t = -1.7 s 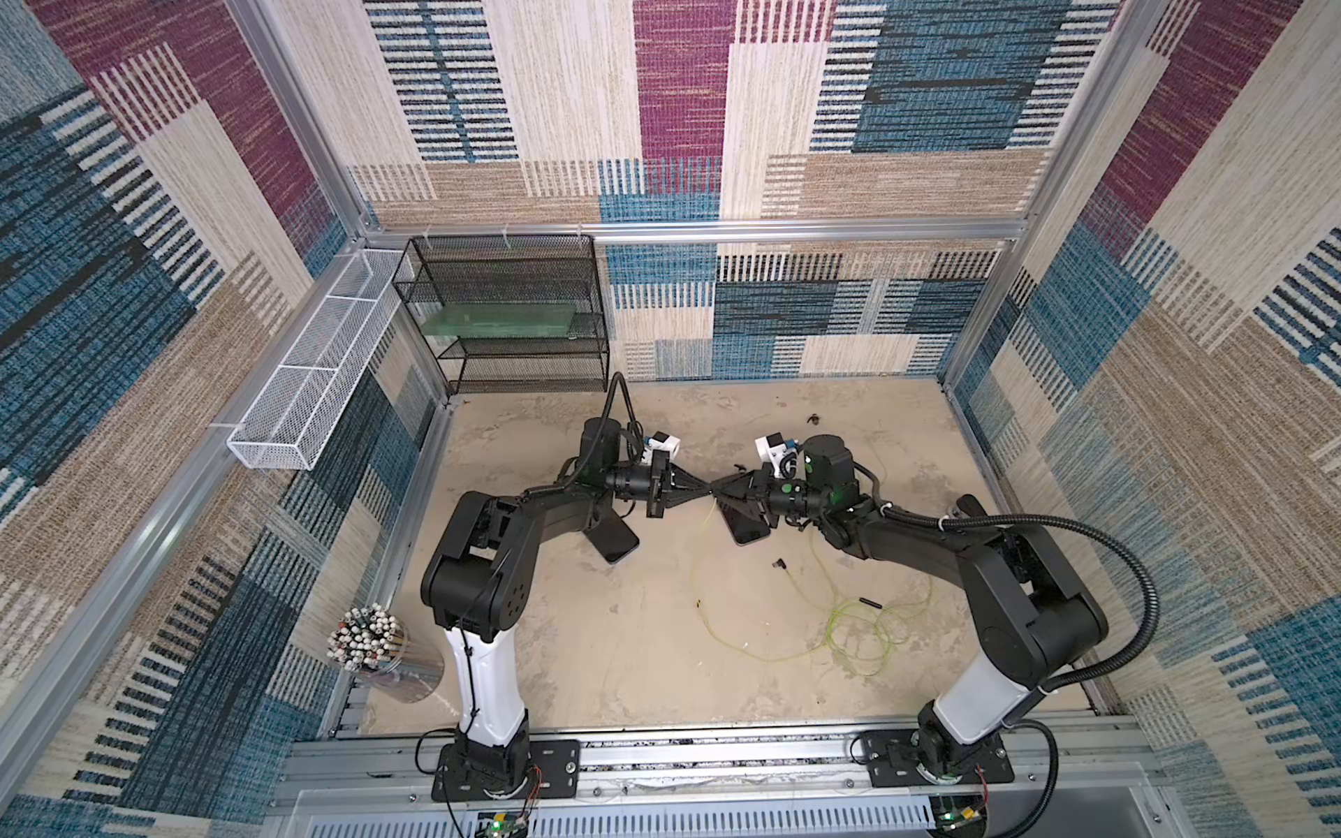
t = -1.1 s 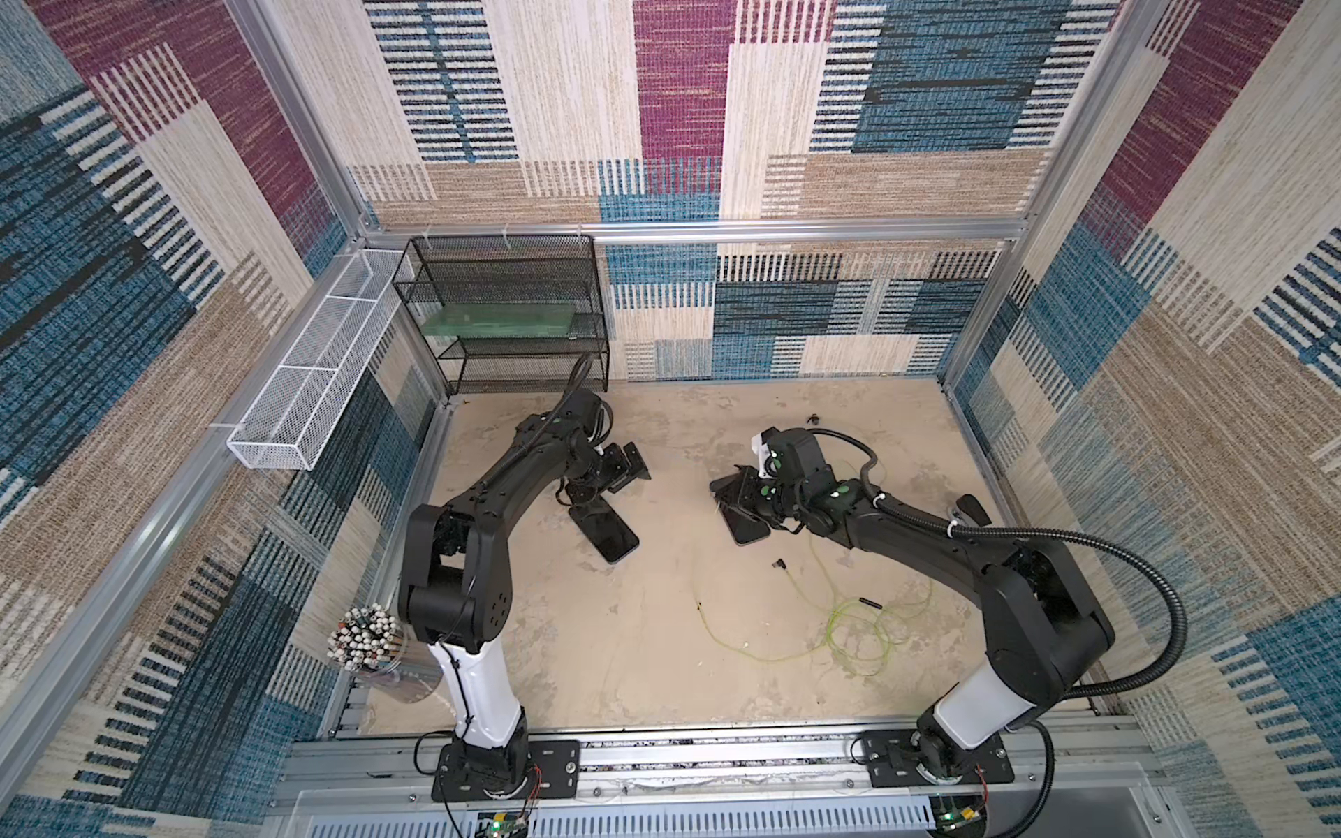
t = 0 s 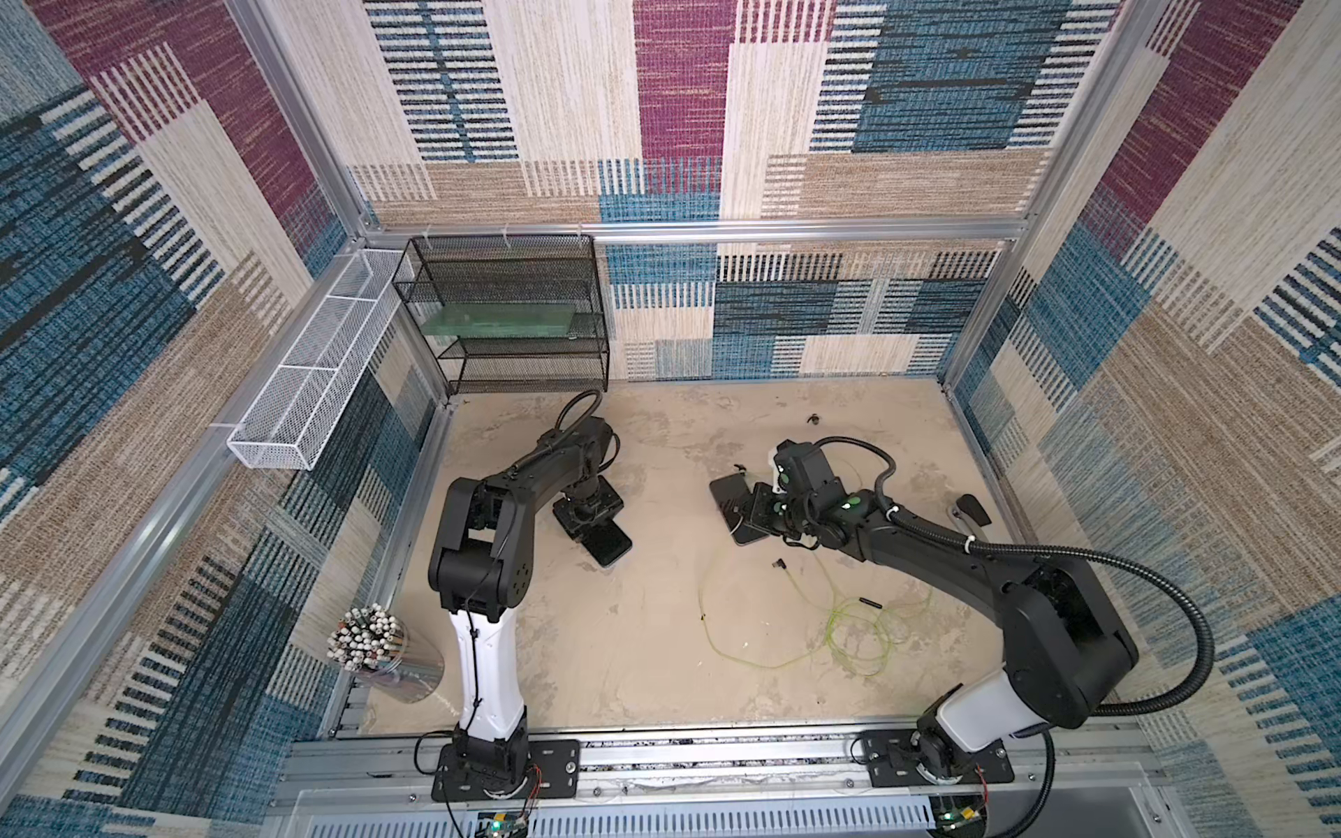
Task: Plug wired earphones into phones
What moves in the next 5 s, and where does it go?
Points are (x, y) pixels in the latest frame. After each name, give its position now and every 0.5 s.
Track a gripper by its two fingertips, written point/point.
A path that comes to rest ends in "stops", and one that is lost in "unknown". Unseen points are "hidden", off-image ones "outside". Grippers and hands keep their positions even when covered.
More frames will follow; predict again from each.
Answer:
black smartphone: (597, 532) (622, 504) (636, 493) (642, 495) (647, 497) stops
left gripper: (616, 515)/(576, 538) (633, 484)/(601, 510) (644, 472)/(618, 502) (648, 474)/(630, 510) (652, 476)/(639, 515) stops
right gripper: (742, 520)/(742, 524) (712, 518)/(712, 522) (697, 514)/(697, 518) stops

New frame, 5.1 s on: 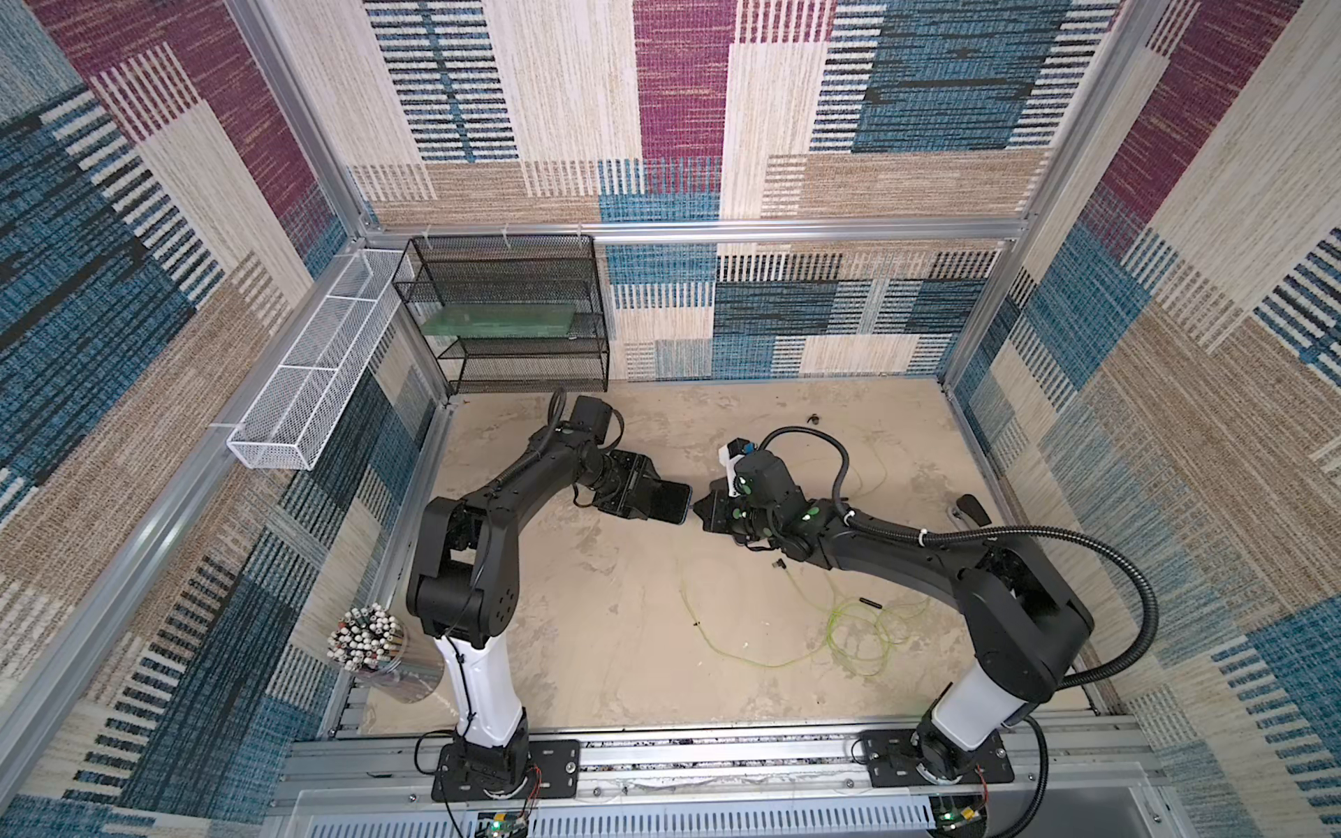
black smartphone: (654, 499) (656, 501) (658, 501) (663, 501) (668, 499) (666, 486) (666, 488) (639, 488) (618, 501) (616, 515) (616, 517)
left gripper: (660, 478)/(647, 517) (660, 480)/(650, 520) (662, 480)/(652, 520) (665, 480)/(656, 522) (670, 478)/(662, 520) (669, 465)/(660, 507) (670, 467)/(658, 507) (648, 467)/(621, 500) (632, 479)/(591, 507) (634, 490)/(582, 518) (637, 464)/(588, 494)
right gripper: (694, 505)/(694, 509) (696, 505)/(696, 509) (696, 505)/(696, 509) (702, 505)/(702, 509) (706, 501)/(706, 505) (707, 487)/(708, 493) (709, 482)/(713, 496) (755, 485)/(758, 515) (783, 513)/(787, 550) (778, 545)/(786, 579) (776, 526)/(782, 563)

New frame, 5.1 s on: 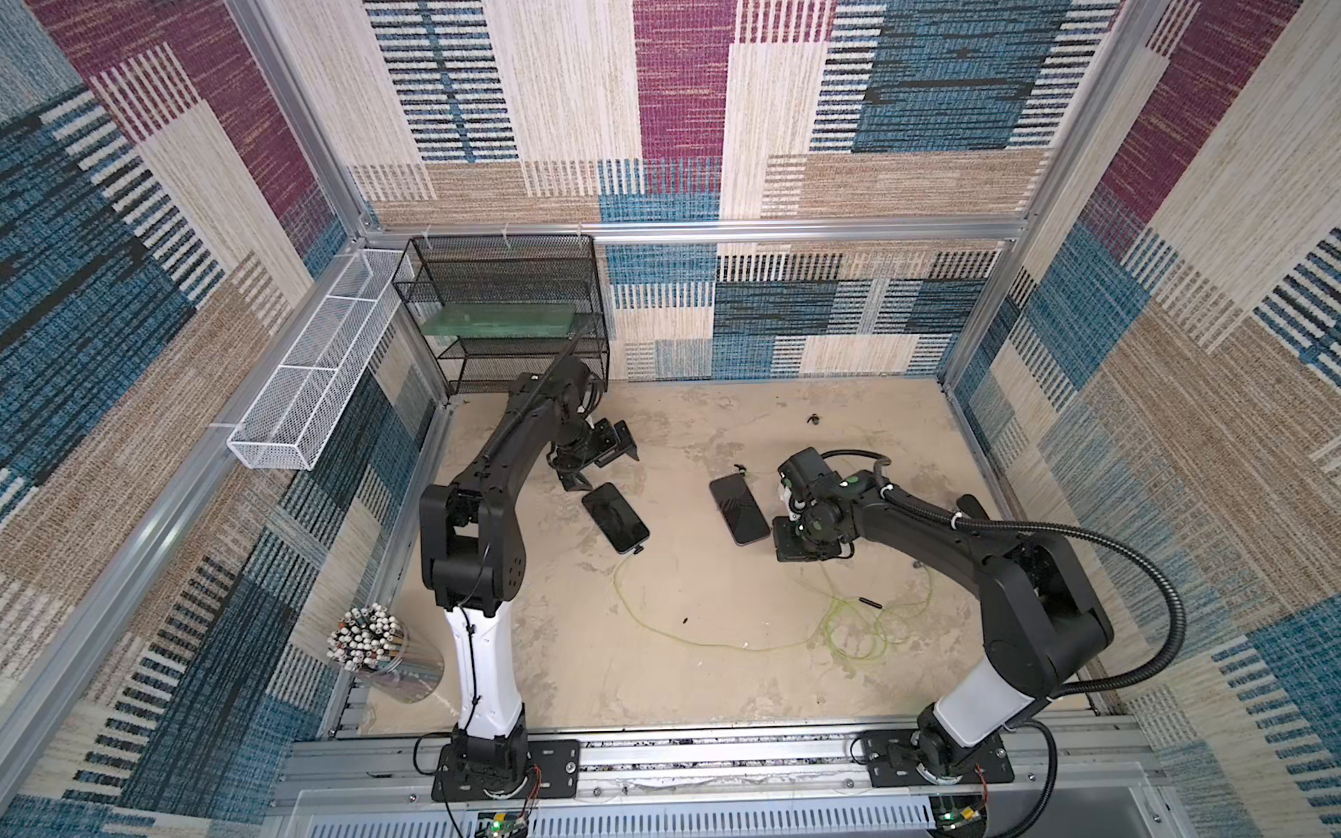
left gripper: (637, 459)/(589, 490) (735, 476)/(714, 503) (748, 497)/(735, 507) (744, 502)/(739, 507) (742, 505)/(740, 509) (753, 501)/(751, 506) (770, 488)/(770, 492) stops
right gripper: (775, 522)/(782, 559) (750, 515)/(754, 543) (748, 515)/(750, 541) (748, 515)/(750, 541) (748, 515)/(750, 541) (769, 501)/(772, 517) (786, 489)/(788, 496) (776, 486)/(778, 494) stops

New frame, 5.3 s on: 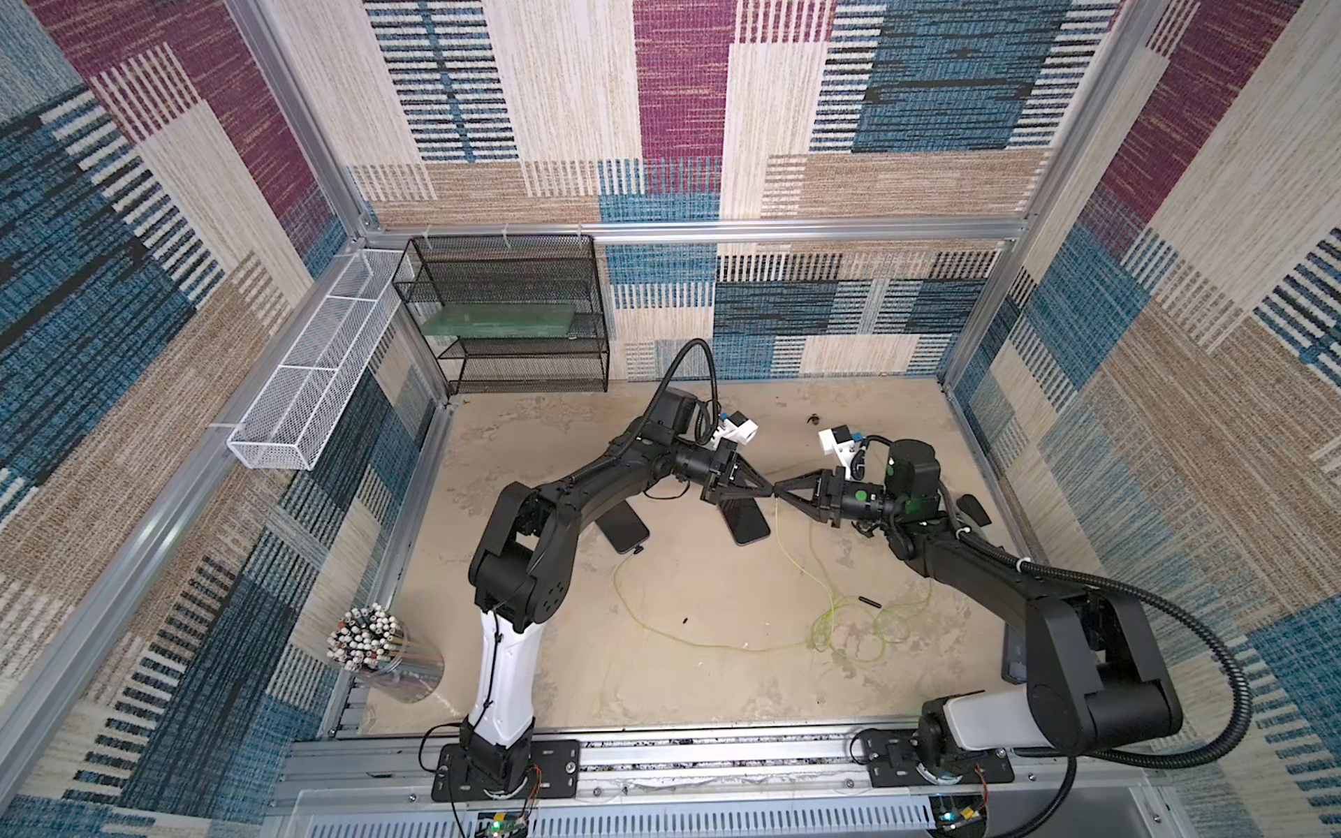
black smartphone: (740, 507) (740, 507) (740, 507) (740, 507) (740, 507) (740, 507) (720, 510) (700, 513) (691, 517) (689, 519) (694, 489)
left gripper: (775, 488)/(775, 492) (781, 475)/(760, 495) (760, 473)/(720, 497) (761, 491)/(703, 510) (770, 494)/(708, 513) (773, 498)/(710, 513) (751, 497)/(694, 512) (727, 494)/(677, 511) (722, 501)/(659, 525) (716, 508)/(666, 525) (713, 471)/(675, 499)
right gripper: (773, 484)/(773, 490) (781, 484)/(781, 489) (801, 499)/(801, 503) (815, 513)/(815, 517) (811, 505)/(811, 510) (805, 503)/(805, 507) (795, 508)/(795, 512) (784, 513)/(784, 517) (770, 517)/(770, 521) (769, 519)/(769, 523) (761, 525)/(761, 529)

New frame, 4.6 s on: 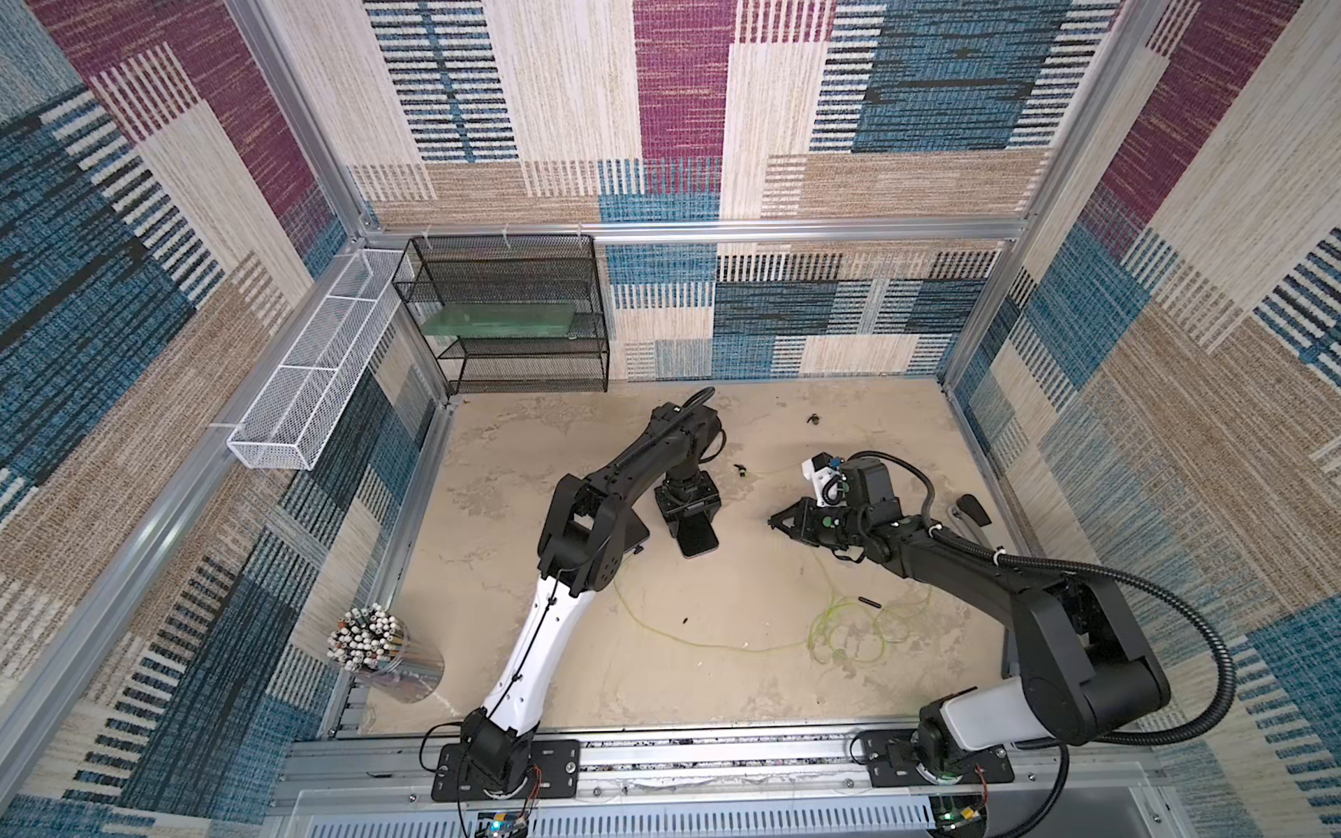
black smartphone: (689, 520) (696, 482) (741, 464) (748, 465) (745, 470) (730, 494) (705, 535) (698, 547) stops
green wired earphones: (851, 610) (851, 614) (852, 607) (855, 590) (855, 577) (855, 589) (850, 599) (849, 590) (851, 592) (851, 597) (852, 606)
left gripper: (714, 509)/(668, 524) (712, 461)/(677, 492) (714, 477)/(689, 491) (710, 452)/(690, 481) (712, 453)/(678, 490) (710, 463)/(675, 501) (712, 478)/(670, 514) (729, 503)/(669, 536) (726, 517)/(670, 556) (718, 528)/(674, 566) (709, 523)/(680, 555)
right gripper: (769, 520)/(769, 524) (758, 526)/(758, 530) (774, 500)/(774, 504) (802, 462)/(802, 466) (781, 433)/(781, 437) (755, 470)/(755, 474) (734, 504)/(734, 508) (777, 473)/(777, 478) (782, 485)/(782, 489) (780, 497)/(780, 501) (778, 517)/(778, 521)

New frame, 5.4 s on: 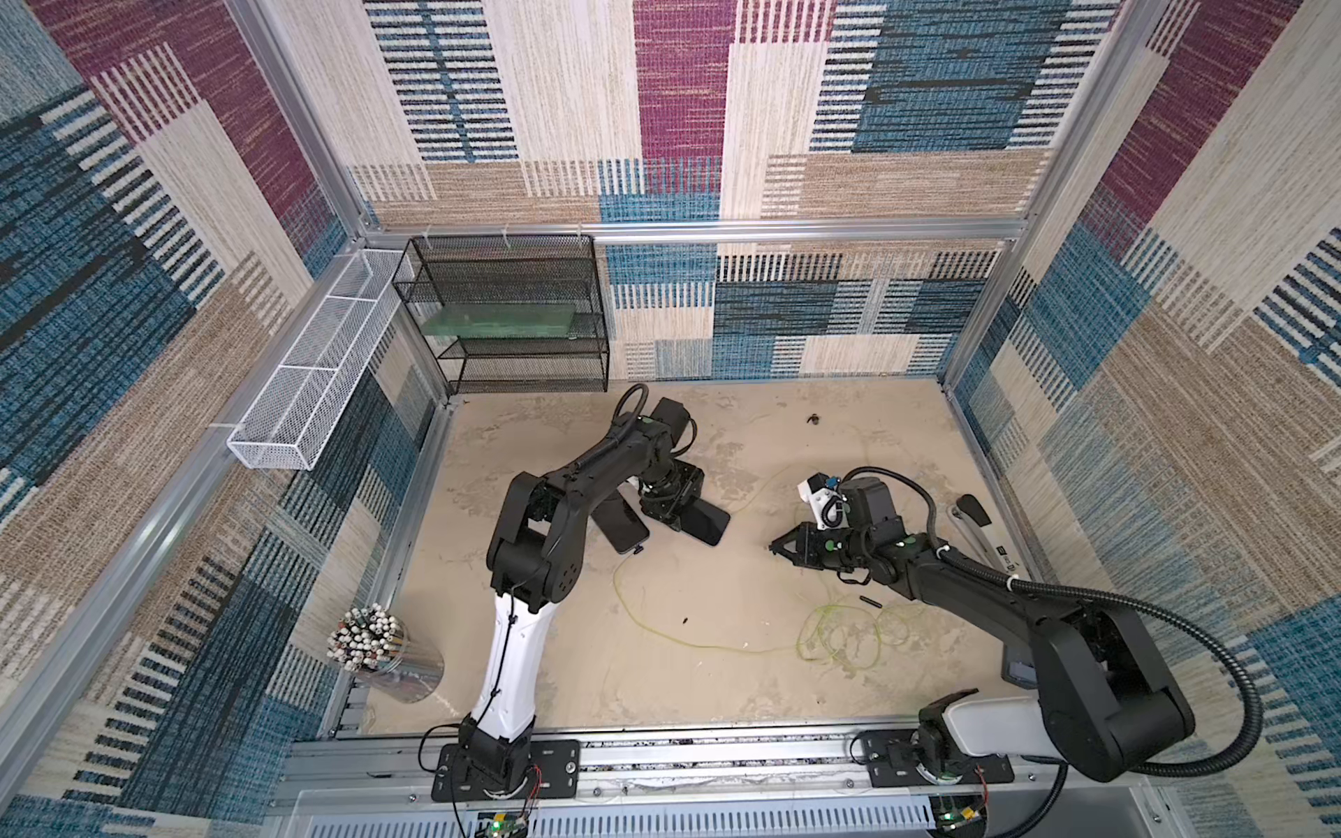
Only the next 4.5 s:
black smartphone: (691, 515) (696, 517) (704, 515) (708, 513) (711, 511) (714, 509) (712, 511) (704, 543) stops
left gripper: (700, 494)/(677, 528) (700, 494)/(677, 530) (706, 492)/(687, 530) (710, 492)/(689, 528) (714, 491)/(691, 526) (719, 490)/(694, 524) (717, 492)/(696, 526) (712, 499)/(704, 511) (719, 513)/(668, 555) (725, 532)/(677, 572)
right gripper: (769, 545)/(769, 549) (756, 543)/(756, 547) (750, 538)/(750, 543) (752, 534)/(752, 538) (753, 529)/(753, 533) (754, 524)/(754, 528) (752, 524)/(752, 528) (758, 522)/(758, 526) (756, 513)/(756, 517) (735, 536)/(735, 540)

